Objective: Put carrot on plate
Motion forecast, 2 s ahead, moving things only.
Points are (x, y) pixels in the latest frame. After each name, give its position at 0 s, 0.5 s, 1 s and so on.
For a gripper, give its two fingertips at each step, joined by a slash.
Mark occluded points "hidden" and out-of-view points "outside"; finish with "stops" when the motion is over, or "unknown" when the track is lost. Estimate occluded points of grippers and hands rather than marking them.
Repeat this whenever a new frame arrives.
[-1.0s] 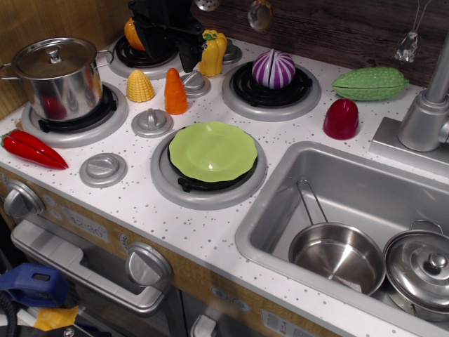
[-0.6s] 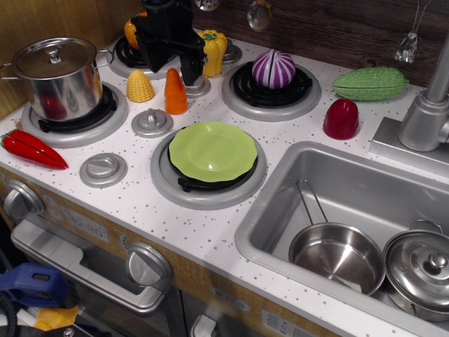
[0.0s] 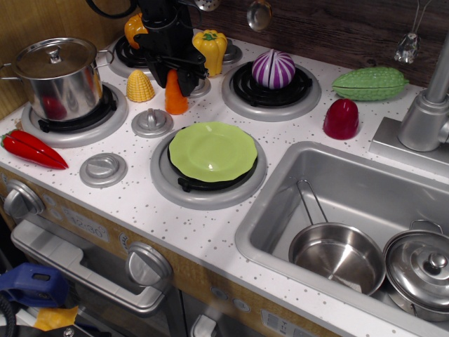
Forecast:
orange toy carrot: (175, 93) (181, 92) (203, 72) (212, 100) (213, 129)
black robot gripper: (163, 87)/(187, 96) (170, 86)/(189, 94) (191, 67)/(213, 74) (198, 95)/(225, 100) (199, 124)/(227, 128)

